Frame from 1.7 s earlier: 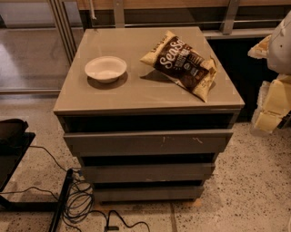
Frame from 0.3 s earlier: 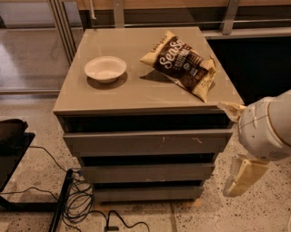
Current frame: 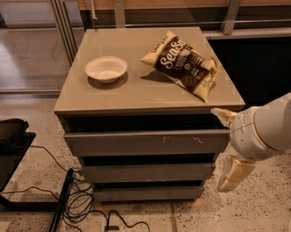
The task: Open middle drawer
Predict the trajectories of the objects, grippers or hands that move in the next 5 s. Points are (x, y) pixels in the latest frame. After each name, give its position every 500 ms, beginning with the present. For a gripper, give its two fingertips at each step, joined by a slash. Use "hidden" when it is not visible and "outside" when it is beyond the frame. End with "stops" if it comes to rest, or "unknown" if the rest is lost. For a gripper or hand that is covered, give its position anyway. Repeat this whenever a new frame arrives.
robot gripper: (211, 110)/(220, 190) (210, 113)/(218, 184) (206, 120)/(213, 186) (201, 131)/(208, 194) (196, 144)/(203, 204) (192, 154)/(199, 212) (190, 159)/(197, 216) (184, 157)/(191, 212) (181, 157)/(185, 209) (179, 158)/(181, 208) (179, 159)/(179, 207)

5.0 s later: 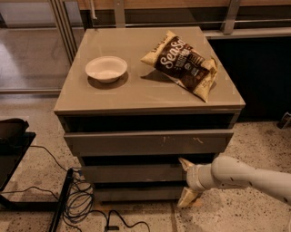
robot gripper: (179, 159)/(179, 207) (179, 157)/(177, 204) (178, 156)/(175, 202) (177, 155)/(173, 200) (177, 155)/(173, 197) (177, 155)/(173, 192) (176, 159)/(173, 184) (175, 164)/(172, 178) (175, 166)/(173, 180) (175, 168)/(173, 183) (175, 174)/(174, 188)

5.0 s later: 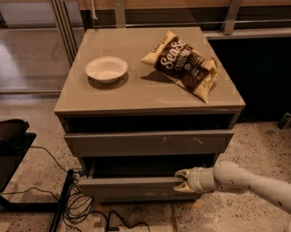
gray drawer: (147, 177) (147, 177) (147, 177) (147, 177) (146, 179) (146, 180) (146, 182) (146, 183) (146, 183) (146, 183) (145, 187)
robot gripper: (175, 174)/(174, 188) (176, 172)/(174, 189) (176, 171)/(173, 189) (176, 171)/(173, 188) (175, 176)/(173, 191) (175, 181)/(174, 196) (176, 184)/(175, 199) (177, 186)/(175, 202) (178, 184)/(176, 202) (179, 182)/(177, 201) (181, 193)/(179, 208)

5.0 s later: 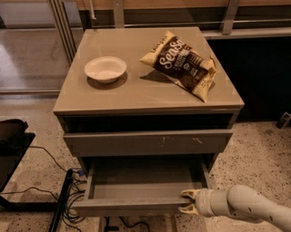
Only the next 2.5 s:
robot gripper: (181, 193)/(179, 208) (181, 197)/(179, 213) (181, 199)/(180, 215) (182, 198)/(180, 216) stops

